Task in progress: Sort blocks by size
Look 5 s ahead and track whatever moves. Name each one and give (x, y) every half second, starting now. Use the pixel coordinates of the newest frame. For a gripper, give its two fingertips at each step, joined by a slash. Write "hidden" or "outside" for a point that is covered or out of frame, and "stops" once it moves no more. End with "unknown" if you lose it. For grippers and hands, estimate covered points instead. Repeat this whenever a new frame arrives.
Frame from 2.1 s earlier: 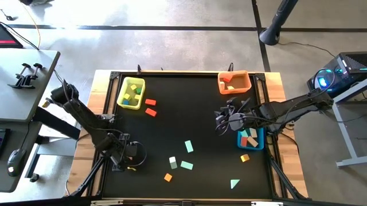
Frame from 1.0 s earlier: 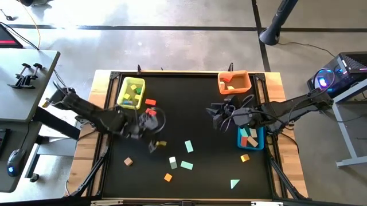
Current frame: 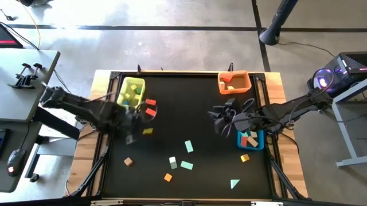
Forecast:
tan wooden cube: (128, 162) hidden hidden hidden hidden hidden (134, 104) stops
left gripper: (136, 129)/(142, 117) (129, 150)/(137, 142) (126, 161)/(134, 155) (129, 155)/(136, 149) (131, 145)/(137, 140) (132, 122)/(136, 116) (134, 101)/(136, 93) (137, 93)/(138, 82) stops
right gripper: (208, 112)/(211, 118) (207, 109)/(211, 115) (207, 107)/(211, 113) (207, 107)/(211, 112) (208, 107)/(212, 112) (211, 108)/(214, 114) (216, 115)/(220, 122) (230, 144)/(236, 154) (238, 152)/(245, 162) (241, 153)/(246, 162) (240, 153)/(244, 160)

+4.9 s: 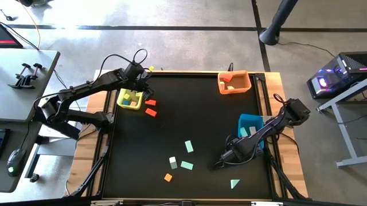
left gripper: (139, 92)/(139, 81) (140, 92)/(140, 81) (140, 91)/(140, 80) (140, 91)/(140, 80) (140, 92)/(140, 81) (142, 90)/(142, 79) (147, 97)/(148, 86) (153, 106)/(154, 95) (150, 137)/(157, 127) (161, 155)/(168, 145) (179, 153)/(186, 142)
right gripper: (243, 154)/(246, 161) (232, 147)/(235, 154) (221, 141)/(225, 148) (223, 103)/(223, 111) (235, 81)/(233, 89) (235, 77)/(231, 88) (225, 96)/(224, 107) (213, 120)/(217, 130) (217, 147)/(214, 153) (214, 164)/(211, 169) (215, 167)/(212, 172)

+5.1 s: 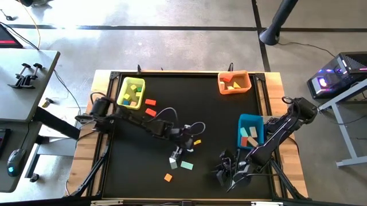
mint green rectangular block: (189, 146) (189, 145) (189, 144) (189, 143) (189, 142) hidden (196, 139) (198, 144) (200, 147) (200, 147) hidden
left gripper: (182, 151)/(190, 141) (184, 149)/(191, 140) (186, 147)/(192, 139) (186, 146)/(192, 139) (187, 143)/(192, 138) (190, 141)/(194, 135) (193, 142)/(196, 136) (194, 146)/(197, 140) (195, 149)/(198, 142) stops
right gripper: (215, 167)/(212, 172) (214, 165)/(212, 171) (213, 163)/(212, 169) (213, 162)/(212, 168) (213, 161)/(212, 167) (213, 161)/(212, 167) (211, 158)/(211, 164) (206, 149)/(207, 158) (203, 143)/(204, 152) (210, 141)/(212, 148) (231, 135)/(234, 141)

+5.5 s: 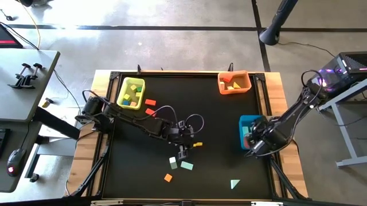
left gripper: (193, 151)/(198, 140) (192, 152)/(197, 140) (187, 157)/(194, 146) (174, 168)/(182, 158) (160, 180)/(169, 171) (157, 185)/(168, 176) (162, 182)/(172, 175) (164, 180)/(172, 174) (160, 165)/(165, 160) (150, 123)/(152, 116) (135, 104)/(138, 97)
right gripper: (251, 129)/(256, 133) (246, 130)/(255, 137) (224, 149)/(224, 157) (218, 156)/(214, 164) (216, 160)/(212, 167) (216, 160)/(212, 167) (217, 162)/(213, 169) (217, 163)/(214, 170) (218, 162)/(215, 168) (215, 154)/(211, 161) (206, 144)/(206, 153)

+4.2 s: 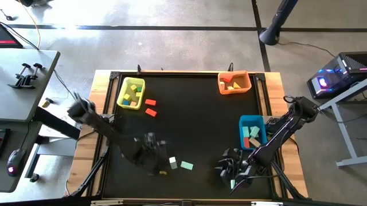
left gripper: (157, 158)/(162, 152) (144, 109)/(146, 102) (132, 102)/(135, 95) (133, 101)/(136, 93) (137, 99)/(139, 88) (138, 99)/(140, 88) (139, 100)/(140, 89) (139, 100)/(140, 89) (140, 100)/(142, 90) (142, 101)/(144, 90) (145, 102)/(147, 91)
right gripper: (218, 161)/(215, 168) (212, 150)/(209, 158) (204, 141)/(206, 151) (208, 144)/(213, 154) (226, 171)/(235, 177) (229, 178)/(238, 183) (226, 167)/(232, 171) (215, 136)/(219, 142) (214, 114)/(216, 122) (219, 99)/(219, 108) (224, 83)/(223, 94)

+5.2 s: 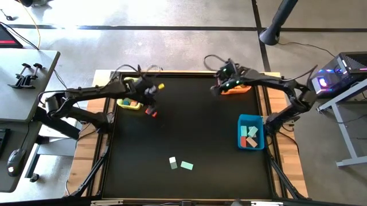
mint green rectangular block: (187, 165) (187, 165) (187, 165) (187, 165) (186, 164) (184, 157) (183, 148) hidden hidden hidden (248, 130)
left gripper: (146, 102)/(148, 92) (147, 131)/(153, 120) (140, 153)/(149, 144) (131, 161)/(142, 152) (131, 161)/(142, 152) (131, 161)/(142, 152) (131, 161)/(142, 152) (131, 160)/(142, 152) (132, 160)/(142, 151) (132, 161)/(143, 152) (146, 166)/(156, 157)
right gripper: (226, 77)/(224, 88) (206, 102)/(206, 114) (193, 141)/(197, 152) (189, 157)/(191, 171) (188, 158)/(189, 168) (185, 153)/(187, 161) (203, 139)/(205, 146) (236, 130)/(240, 136) (241, 129)/(248, 133) (229, 131)/(235, 138) (206, 140)/(209, 150)

